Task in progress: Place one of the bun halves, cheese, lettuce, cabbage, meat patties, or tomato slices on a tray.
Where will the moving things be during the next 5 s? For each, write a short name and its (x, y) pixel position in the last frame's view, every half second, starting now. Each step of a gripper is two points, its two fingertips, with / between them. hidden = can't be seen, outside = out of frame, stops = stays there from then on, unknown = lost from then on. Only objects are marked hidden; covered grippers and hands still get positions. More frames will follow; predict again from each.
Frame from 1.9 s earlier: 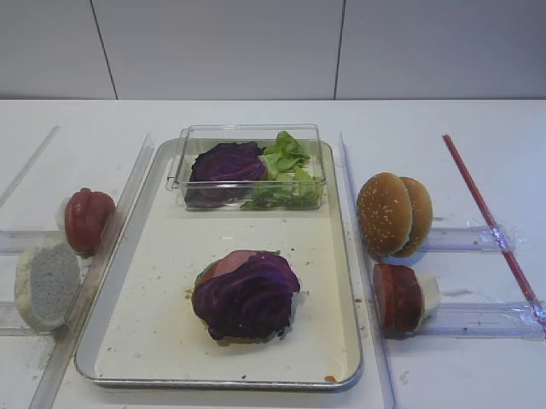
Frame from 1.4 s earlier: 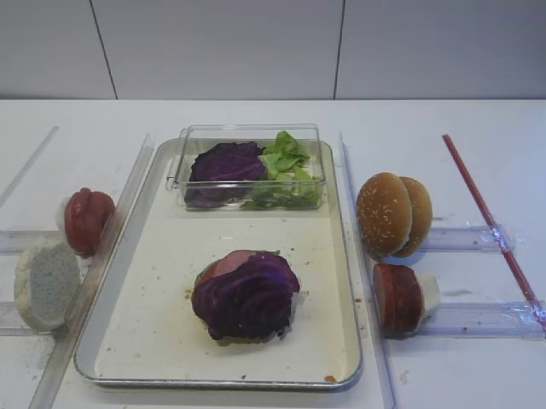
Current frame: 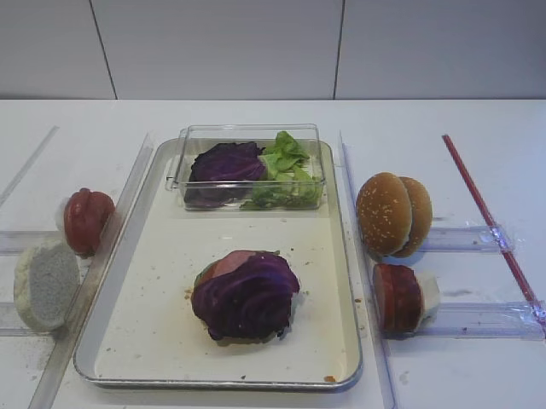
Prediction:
robot's right gripper: outside outside outside (517, 120)/outside (465, 135)/(506, 143) (437, 152)/(476, 162) (415, 141)/(452, 152) (391, 157)/(426, 167) (372, 171)/(406, 177) (365, 185)/(398, 191) (368, 193)/(396, 198)

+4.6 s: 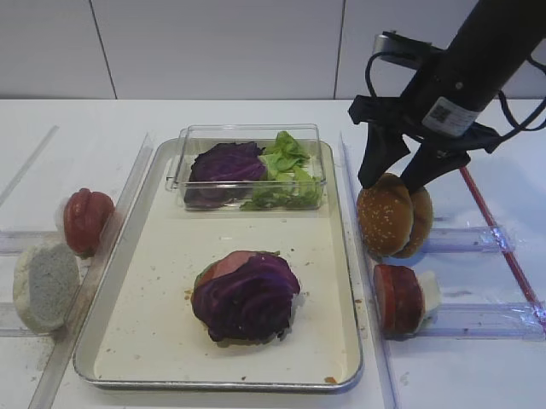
sesame bun top: (385, 214) (385, 214) (384, 214) (384, 215) (384, 216) (384, 215) (385, 204) (389, 181) (407, 150) (426, 117) (477, 189)
robot's right gripper: (364, 185)/(397, 191) (368, 193)/(396, 198) (363, 207)/(388, 212) (370, 209)/(388, 212) (371, 209)/(387, 212) (370, 208)/(385, 211) (372, 196)/(387, 199) (375, 173)/(390, 176) (383, 142)/(399, 145) (407, 102)/(424, 106) (467, 190)/(485, 191)

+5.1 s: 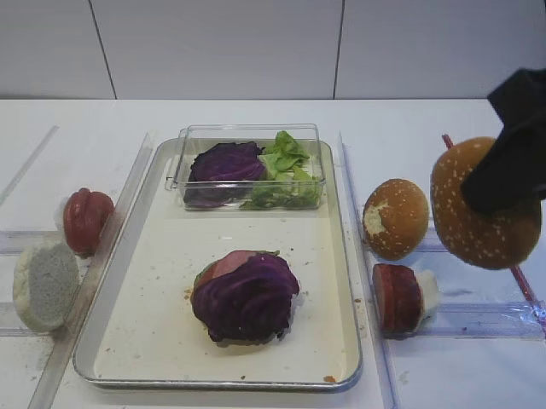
sesame bun top: (485, 203) (419, 227) (349, 234) (301, 236) (280, 235) (255, 246) (229, 257) (243, 255) (248, 261) stops
robot's right gripper: (470, 209)/(488, 210) (405, 221)/(420, 223) (337, 224)/(349, 229) (291, 225)/(300, 234) (273, 216)/(282, 227) (227, 221)/(237, 232) (223, 238)/(233, 248) (242, 237)/(252, 248) (233, 235)/(259, 263) (243, 231)/(273, 253) (251, 233)/(284, 253)

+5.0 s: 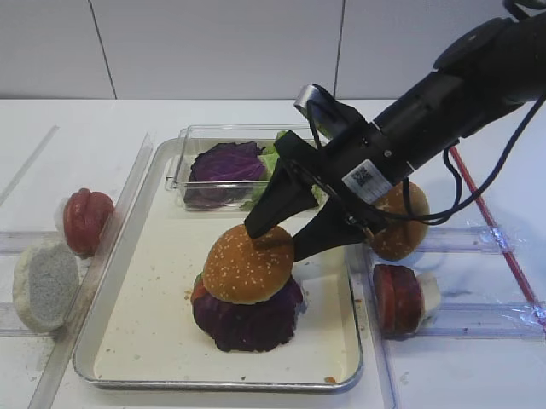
sesame bun top: (248, 263) (233, 277) stops
robot's right gripper: (251, 233)/(284, 253) (240, 254)/(275, 272) (261, 243)/(298, 254) (268, 175)/(309, 185) (303, 141)/(346, 147) (403, 118)/(451, 109) (464, 108)/(516, 90) (537, 87)/outside outside outside outside

